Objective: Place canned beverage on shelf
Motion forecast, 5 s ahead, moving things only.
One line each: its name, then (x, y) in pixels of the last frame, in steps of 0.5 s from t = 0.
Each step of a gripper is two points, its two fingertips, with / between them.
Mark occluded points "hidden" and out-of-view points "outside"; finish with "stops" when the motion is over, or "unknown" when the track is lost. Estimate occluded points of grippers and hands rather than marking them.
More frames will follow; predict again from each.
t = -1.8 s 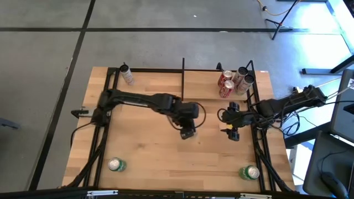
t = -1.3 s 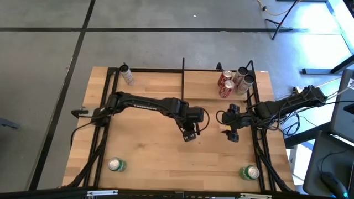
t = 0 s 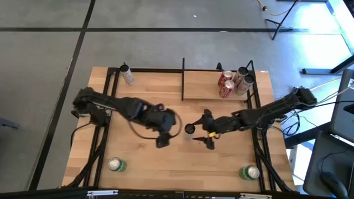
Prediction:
slim silver can with black lid: (189, 132) hidden hidden hidden hidden hidden hidden hidden (216, 78) stops
robot's left gripper: (169, 124)/(171, 136) (144, 134)/(147, 145) (142, 135)/(144, 146) (142, 135)/(144, 146) (144, 131)/(147, 142) (147, 129)/(150, 139) (148, 126)/(152, 136) (150, 119)/(156, 127) (147, 86)/(156, 89) (122, 65)/(132, 67) (119, 68)/(129, 69)
robot's right gripper: (193, 138)/(193, 125) (185, 133)/(188, 121) (187, 134)/(189, 125) (191, 125)/(194, 117) (206, 83)/(212, 78) (212, 76)/(218, 72) (211, 77)/(220, 71) (209, 68)/(218, 60) (196, 79)/(200, 67) (196, 81)/(201, 70) (194, 82)/(198, 70)

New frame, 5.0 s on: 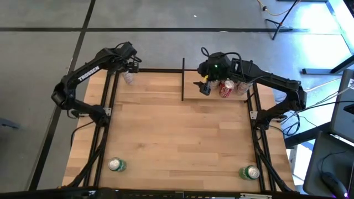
slim silver can with black lid: (127, 75) (127, 75) (130, 76) (135, 78) (141, 81) (163, 98) (178, 119) (186, 128) stops
robot's left gripper: (119, 68)/(129, 69) (120, 67)/(130, 67) (119, 67)/(129, 68) (124, 71)/(131, 72) (136, 74)/(142, 76) (158, 89)/(163, 94) (174, 115)/(178, 121) (183, 121)/(187, 128) (184, 118)/(190, 129) (165, 110)/(169, 123) (146, 115)/(150, 127)
robot's right gripper: (194, 82)/(198, 70) (195, 84)/(198, 71) (195, 84)/(198, 71) (195, 84)/(198, 71) (197, 91)/(201, 79) (206, 110)/(205, 98) (210, 125)/(210, 112) (213, 124)/(214, 112) (212, 122)/(213, 110) (206, 123)/(208, 111) (190, 130)/(191, 117)

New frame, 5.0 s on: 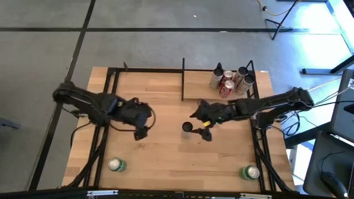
slim silver can with black lid: (187, 130) hidden hidden hidden hidden (217, 85) stops
robot's left gripper: (146, 115)/(150, 127) (135, 124)/(138, 136) (136, 122)/(139, 135) (138, 121)/(140, 134) (142, 118)/(145, 131) (146, 115)/(150, 127) (147, 115)/(151, 127) (147, 115)/(151, 127) (151, 116)/(155, 127) (153, 138)/(150, 151) (117, 153)/(118, 166)
robot's right gripper: (190, 130)/(191, 117) (183, 132)/(186, 120) (184, 132)/(189, 122) (193, 123)/(195, 116) (212, 94)/(213, 86) (216, 89)/(216, 82) (216, 89)/(216, 82) (218, 86)/(219, 76) (203, 97)/(204, 87) (189, 137)/(190, 125) (198, 162)/(201, 151)

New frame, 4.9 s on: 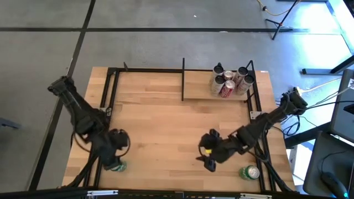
green soda can: (117, 165) (117, 165) (118, 164) (132, 161) (153, 149) (174, 137) (179, 137) stops
robot's left gripper: (122, 151)/(123, 164) (113, 157)/(115, 171) (115, 156)/(117, 169) (132, 154)/(133, 164) (172, 130)/(173, 139) (175, 130)/(177, 139) (175, 129)/(176, 143) (158, 131)/(155, 148) (137, 126)/(136, 140) (135, 117)/(134, 132) (135, 115)/(135, 130)
robot's right gripper: (196, 157)/(199, 146) (202, 168)/(205, 156) (203, 170)/(205, 158) (206, 171)/(208, 159) (210, 164)/(212, 152) (211, 163)/(214, 152) (210, 162)/(213, 151) (201, 153)/(205, 142) (184, 135)/(187, 124) (175, 132)/(178, 122) (175, 140)/(178, 130)

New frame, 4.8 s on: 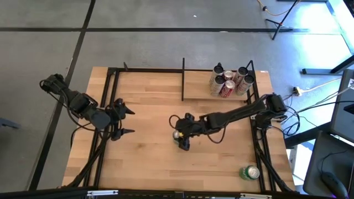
green soda can: (179, 137) (179, 137) (179, 137) (184, 126) (192, 104) (201, 81) (204, 78) (203, 80) (202, 81) stops
robot's right gripper: (175, 139)/(177, 129) (175, 139)/(178, 130) (177, 142)/(181, 129) (176, 135)/(179, 126) (188, 108)/(193, 100) (194, 82)/(201, 76) (198, 79)/(204, 74) (198, 80)/(204, 75) (197, 80)/(206, 73) (195, 91)/(201, 83) (216, 145)/(221, 134)

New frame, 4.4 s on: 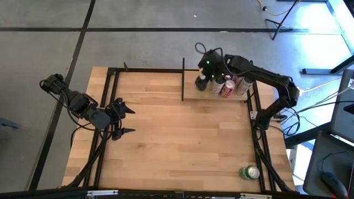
green soda can: (249, 173) (249, 173) (249, 173) (249, 173) (249, 173) (248, 173) (247, 172) (226, 152) (204, 119) (206, 93) (206, 88)
robot's right gripper: (195, 82)/(203, 75) (210, 137)/(215, 126) (237, 163)/(246, 154) (247, 177)/(256, 169) (250, 178)/(262, 168) (243, 177)/(254, 165) (247, 179)/(255, 170) (226, 163)/(232, 155) (208, 125)/(213, 116) (209, 100)/(215, 93) (206, 92)/(213, 85)

